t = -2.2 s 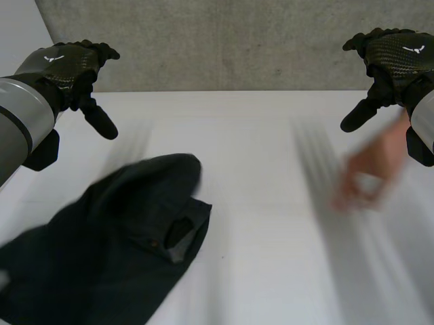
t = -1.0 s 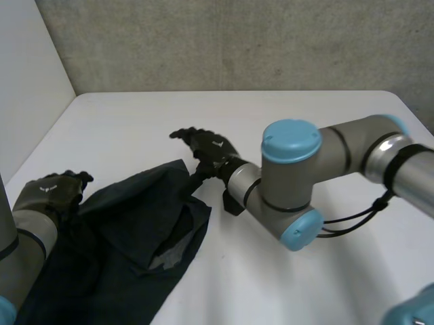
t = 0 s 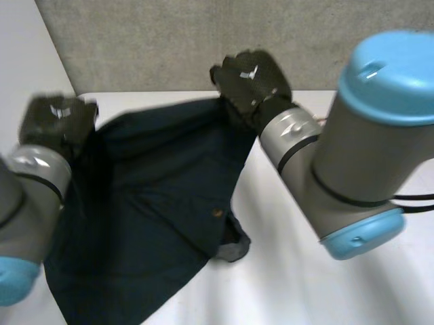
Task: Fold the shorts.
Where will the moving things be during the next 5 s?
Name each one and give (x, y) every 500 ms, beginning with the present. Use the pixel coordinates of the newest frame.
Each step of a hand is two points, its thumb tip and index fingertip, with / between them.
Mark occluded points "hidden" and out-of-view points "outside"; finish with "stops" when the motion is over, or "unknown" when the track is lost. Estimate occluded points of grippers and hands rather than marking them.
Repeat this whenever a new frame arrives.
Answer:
dark shorts: (144, 203) (186, 81) (203, 139) (208, 162) (207, 162) (207, 161) (208, 160) (214, 167) (223, 179) (229, 188) (216, 165)
left robot hand: (92, 139)/(96, 115) outside (170, 91)/(178, 68) (154, 97)/(167, 50) (125, 161)/(139, 102) (112, 207)/(122, 160) (116, 215)/(124, 181) (123, 217)/(134, 188) (128, 213)/(139, 185) (140, 207)/(149, 181) (125, 168)/(136, 143)
right robot hand: (229, 112)/(216, 83) outside (288, 78)/(280, 53) (292, 114)/(278, 69) (278, 187)/(263, 139) (270, 202)/(258, 170) (277, 183)/(268, 158) (293, 190)/(281, 162) (304, 215)/(286, 185) (299, 248)/(282, 210) (318, 182)/(300, 144)

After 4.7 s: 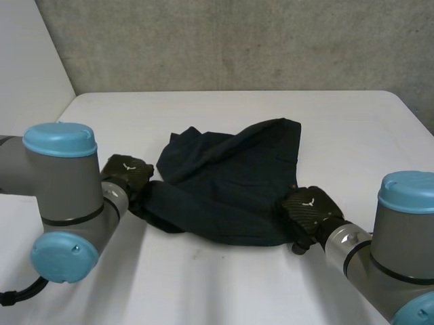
dark shorts: (229, 188) (207, 150) (231, 192) (235, 82) (231, 109) (231, 194) (233, 218) (233, 218) (232, 216) (230, 214) (227, 213)
left robot hand: (141, 204)/(151, 179) (114, 144)/(125, 118) (136, 169)/(147, 148) (124, 69)/(132, 47) (135, 135)/(144, 113) (144, 253)/(156, 231) (138, 212)/(160, 163) (158, 182)/(179, 143) (166, 179)/(182, 156) (160, 179)/(172, 163) (153, 183)/(163, 164)
right robot hand: (298, 251)/(279, 210) (332, 137)/(313, 100) (309, 156)/(296, 135) (325, 76)/(315, 49) (317, 139)/(304, 112) (331, 246)/(306, 217) (343, 263)/(320, 231) (341, 257)/(318, 221) (340, 255)/(316, 217) (340, 254)/(315, 215) (339, 253)/(315, 213)

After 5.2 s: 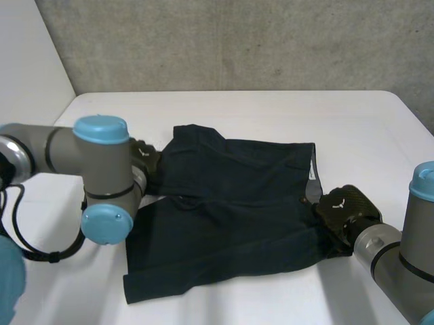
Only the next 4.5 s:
dark shorts: (225, 213) (225, 213) (231, 202) (235, 183) (239, 165) (239, 165) (264, 166) (246, 168) (229, 171) (229, 171)
left robot hand: (151, 184)/(160, 164) (139, 257)/(159, 223) (149, 232)/(164, 196) (165, 179)/(177, 139) (180, 127)/(190, 83) (152, 186)/(167, 129) (148, 184)/(163, 127) (146, 160)/(161, 98) (173, 147)/(186, 89) (207, 171)/(223, 122)
right robot hand: (339, 252)/(315, 213) (332, 237)/(310, 200) (330, 222)/(309, 187) (322, 169)/(311, 124) (315, 116)/(312, 61) (307, 211)/(297, 173) (344, 180)/(334, 154) (275, 149)/(256, 117) (235, 165)/(215, 120) (260, 171)/(247, 123)

